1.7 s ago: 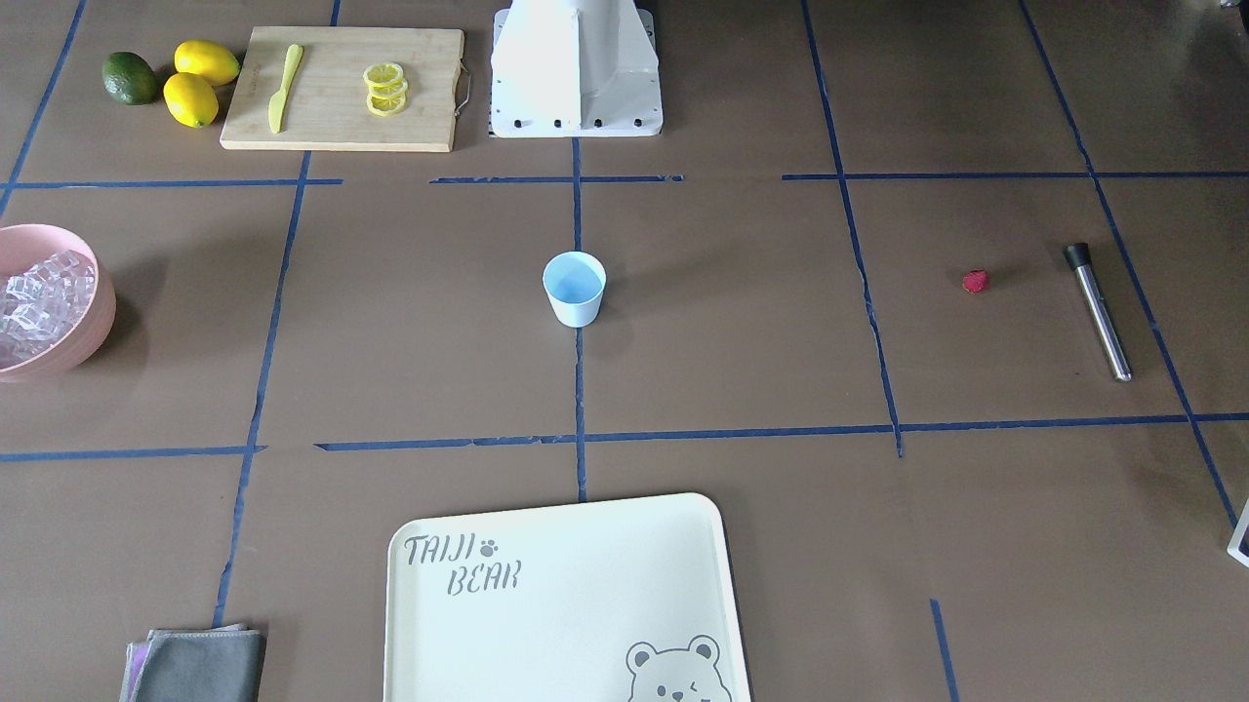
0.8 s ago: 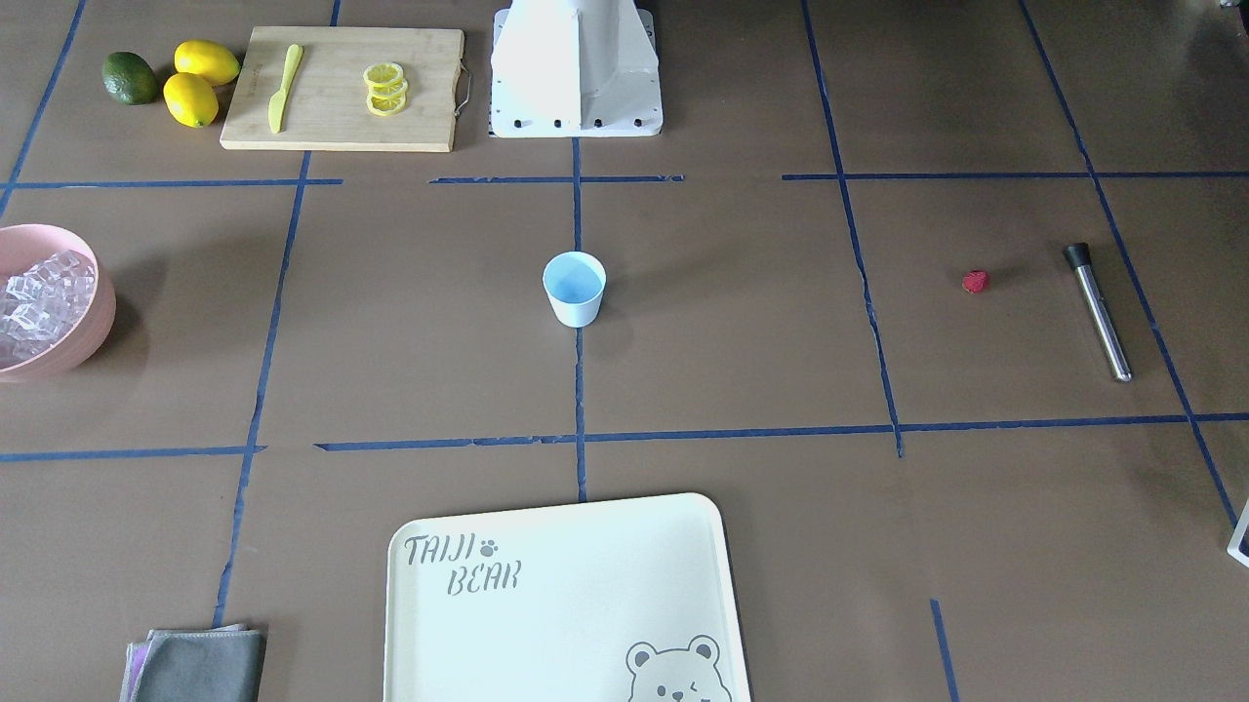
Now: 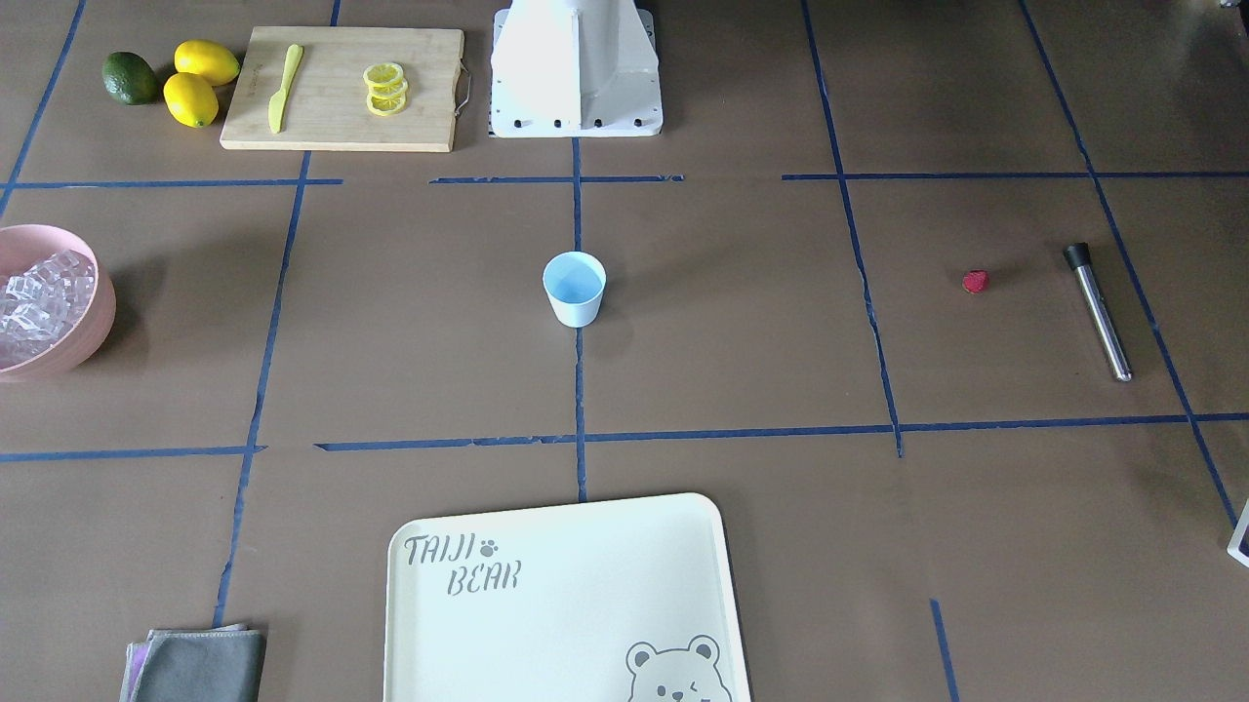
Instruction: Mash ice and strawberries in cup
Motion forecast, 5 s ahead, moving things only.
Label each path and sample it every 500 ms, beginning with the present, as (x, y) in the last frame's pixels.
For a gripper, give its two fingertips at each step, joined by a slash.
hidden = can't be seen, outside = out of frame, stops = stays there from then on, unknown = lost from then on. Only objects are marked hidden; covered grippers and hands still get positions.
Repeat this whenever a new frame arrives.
clear ice cube: (37, 316) (37, 316) (37, 316) (37, 316) (37, 316) (37, 316) (37, 316) (39, 317) (63, 324) (95, 333) (128, 341)
robot's right gripper: outside (25, 318)/outside (57, 316)/outside (64, 309)/(1, 319) (69, 311)/(6, 320) (73, 312)/(11, 321) (74, 313)/(17, 321) (59, 317)/(36, 320) (57, 317)/(37, 320) (67, 322)/(47, 326) (145, 342)/(124, 348)

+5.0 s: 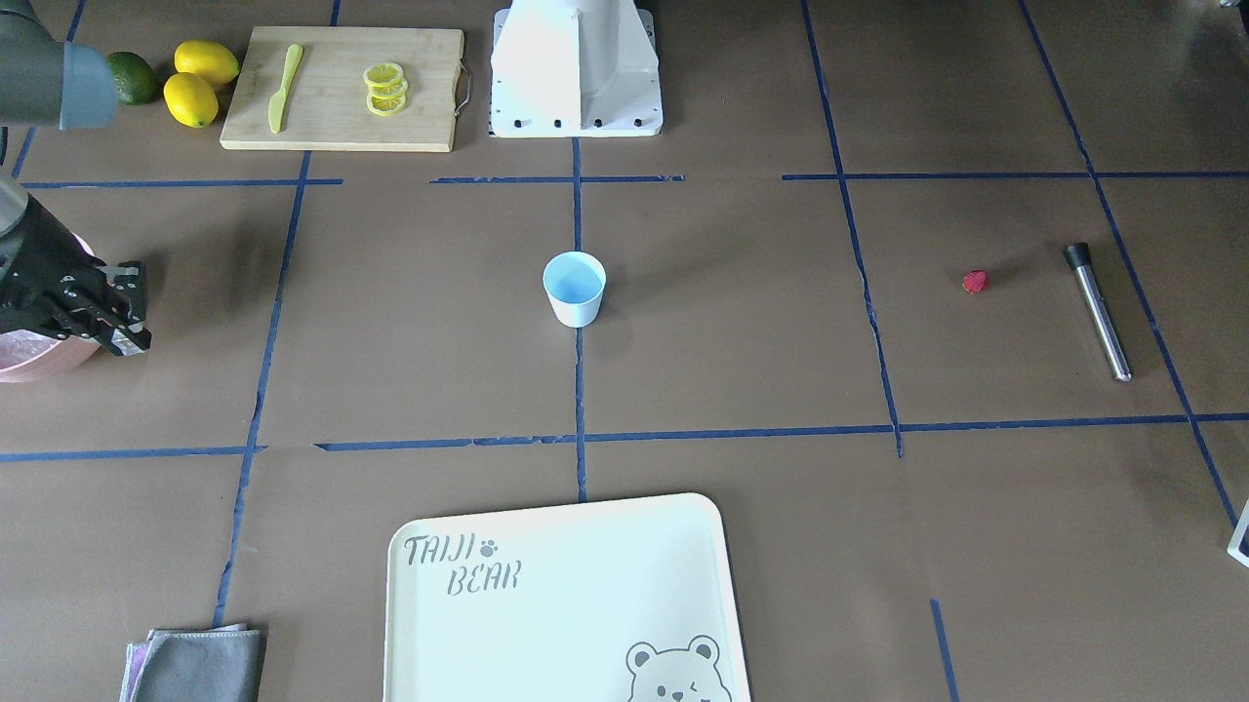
clear ice cube: (129, 341) (255, 327) (391, 298) (510, 267) (542, 266) (574, 265) (580, 274) (575, 288) stops
robot's right gripper: (149, 343)/(128, 348) (271, 335)/(250, 341) (414, 307)/(394, 310) (537, 272)/(518, 272) (583, 276)/(565, 276) (587, 270)/(566, 271) (612, 263)/(545, 265) (602, 272)/(530, 274) (497, 298)/(418, 304) (284, 287)/(195, 303) (96, 265)/(5, 284)

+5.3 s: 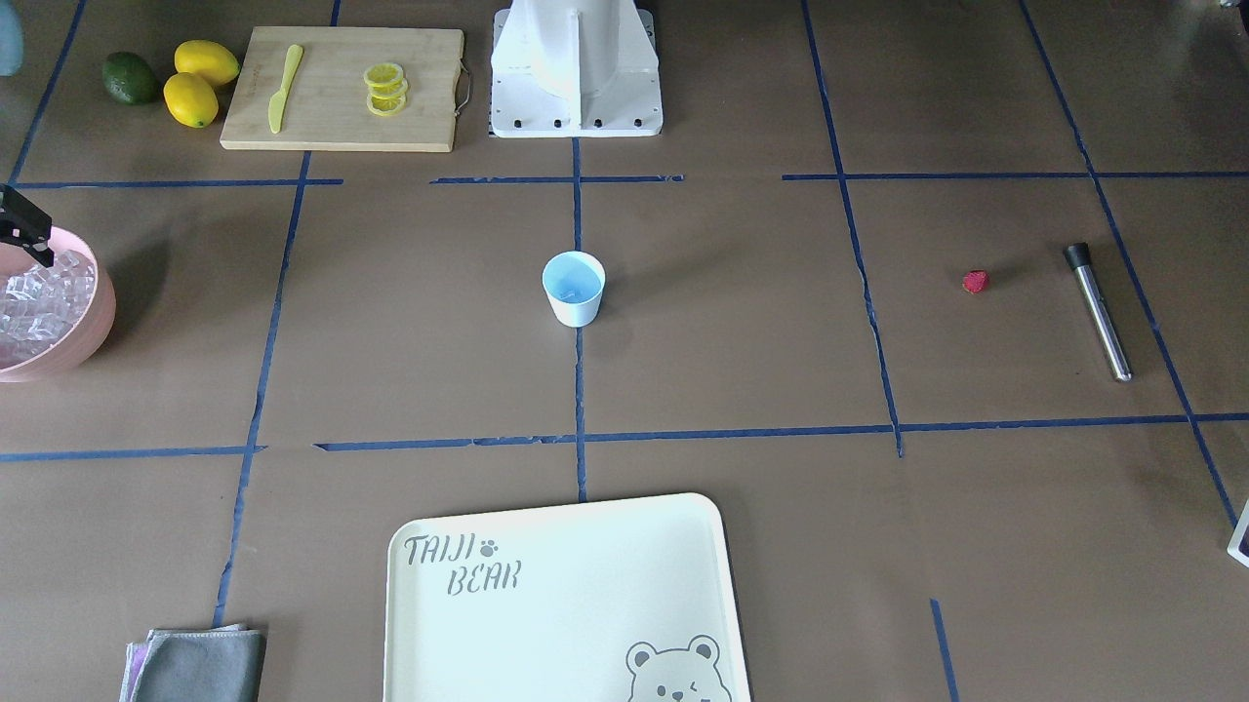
clear ice cube: (21, 287) (21, 287) (21, 287) (21, 287) (21, 287) (21, 287) (96, 275) (201, 259) (307, 242) (428, 238) (533, 244)
robot's right gripper: (51, 261)/outside (39, 280)/outside (50, 282)/outside (65, 281)/outside (61, 283)/(5, 291) (46, 287)/(27, 290) (39, 274)/(19, 277) (83, 266)/(61, 271) (295, 251)/(273, 254) (459, 232)/(438, 234) (554, 249)/(535, 248)

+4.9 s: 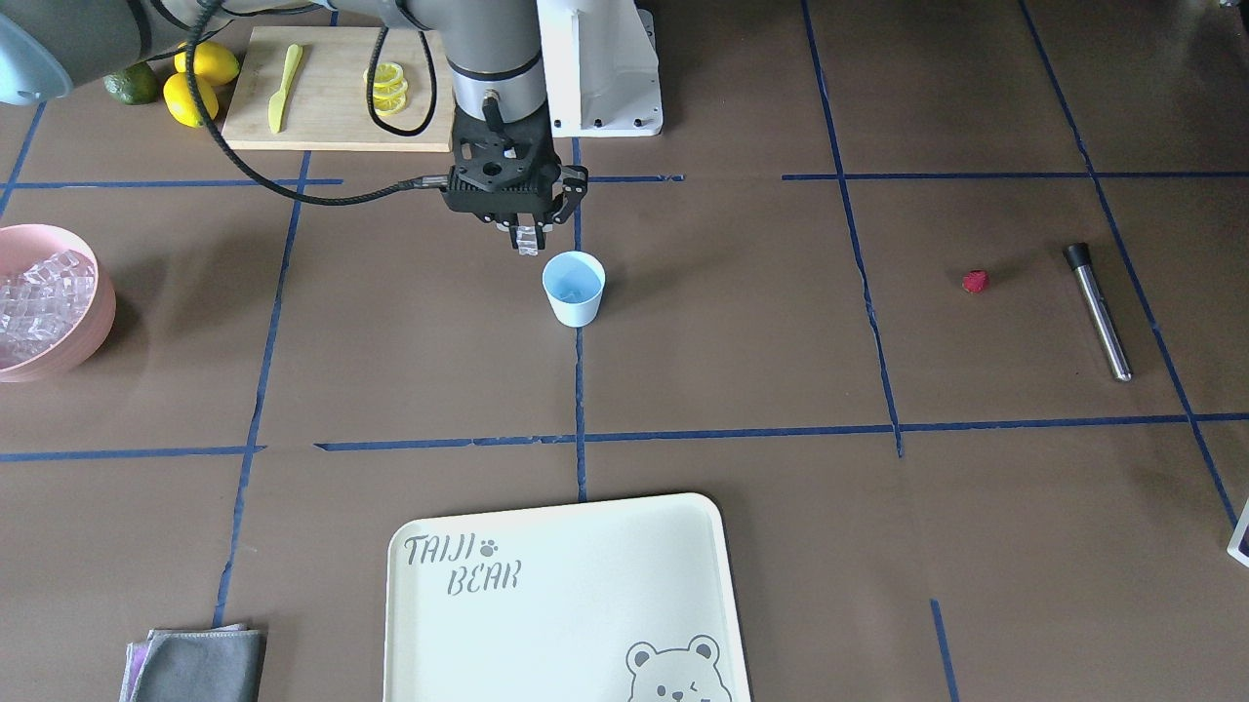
clear ice cube: (527, 240) (551, 256) (570, 275) (576, 294) stops
robot's right gripper: (540, 243)/(521, 243) (571, 265)/(553, 265) (578, 272)/(561, 272) (587, 272)/(550, 272) (601, 267)/(529, 268) (498, 297)/(421, 302) (258, 325)/(168, 344) (54, 300)/outside (10, 305)/outside (25, 313)/outside (36, 309)/outside

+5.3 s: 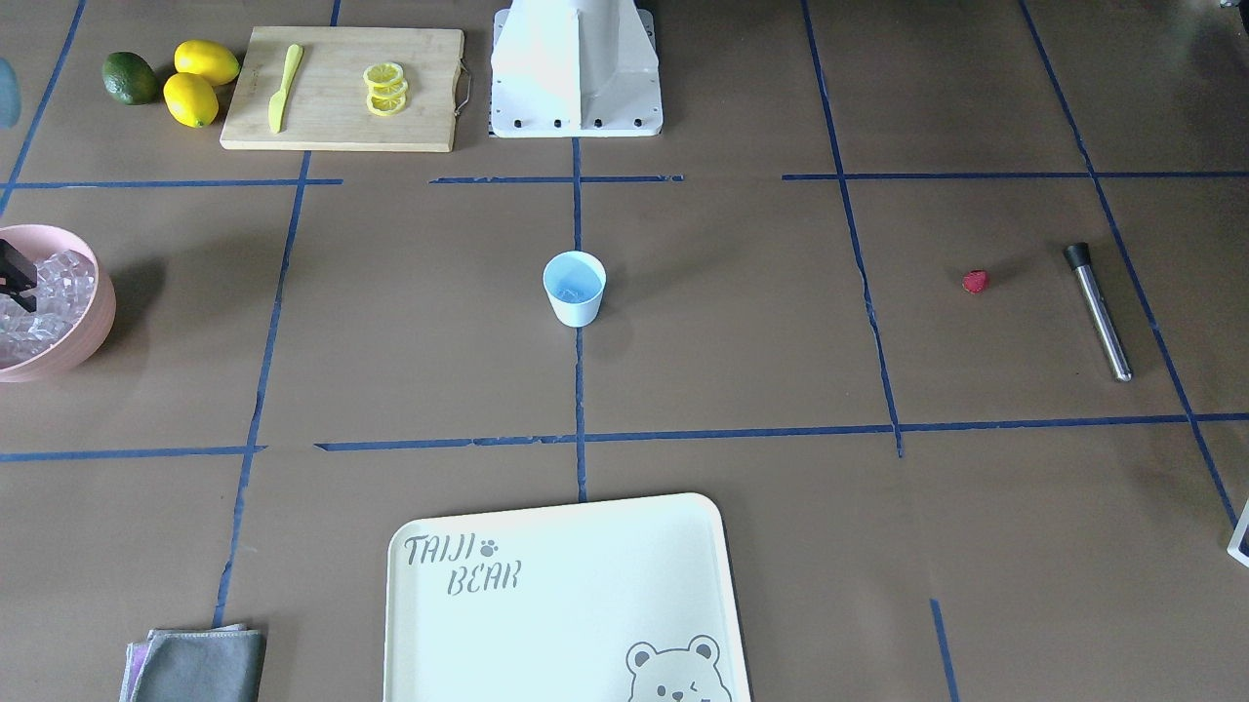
clear ice cube: (4, 312) (4, 312) (56, 297) (115, 280) (187, 264) (383, 254) (454, 260) (522, 267) (577, 277) (576, 294) (576, 294)
robot's right gripper: (33, 306)/outside (21, 312)/outside (14, 312)/outside (33, 277)/(10, 281) (205, 260)/(181, 262) (401, 250)/(380, 251) (541, 272)/(522, 273) (575, 269)/(558, 269) (585, 272)/(567, 273) (608, 265)/(543, 268) (581, 291)/(507, 295)

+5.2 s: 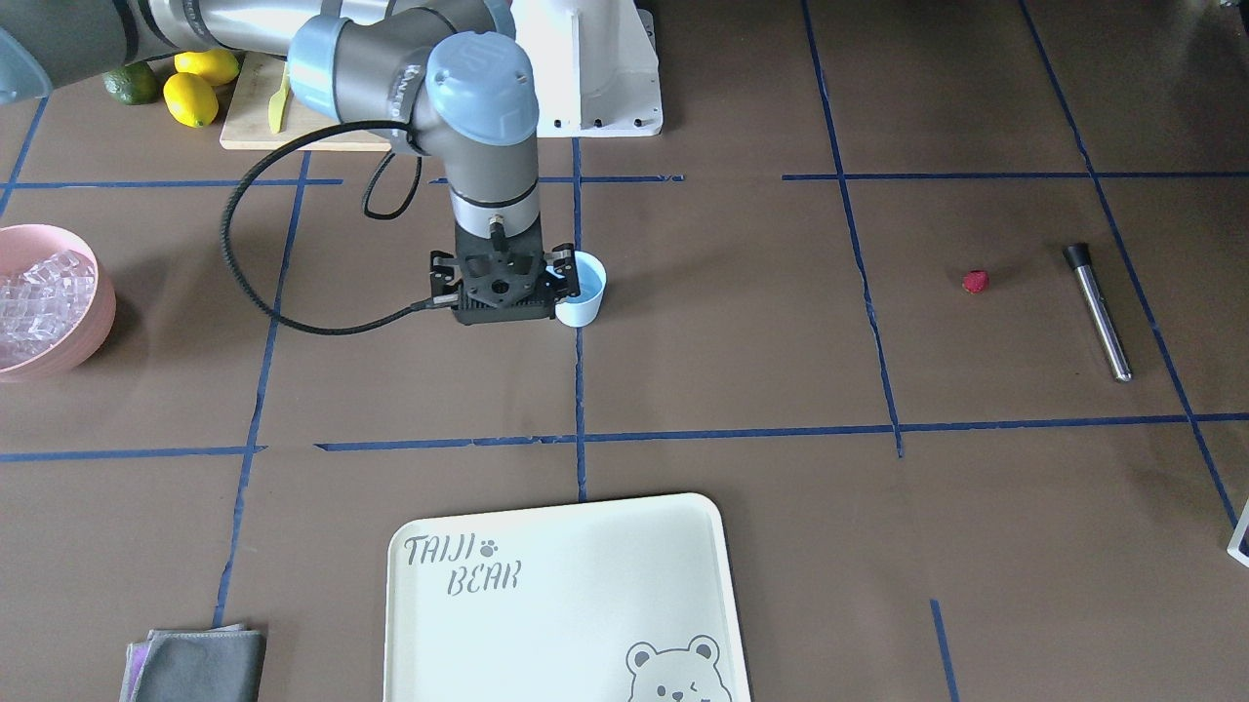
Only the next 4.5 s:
robot's left gripper: outside outside outside outside outside/(1247, 296) (1187, 309)/(1116, 294) (1077, 299)/(1013, 289) (1024, 288)/(964, 280) (1008, 286)/(949, 279) (999, 288)/(950, 282)
robot's right gripper: (552, 309)/(476, 315) (371, 363)/(284, 380) (95, 337)/outside outside outside stops

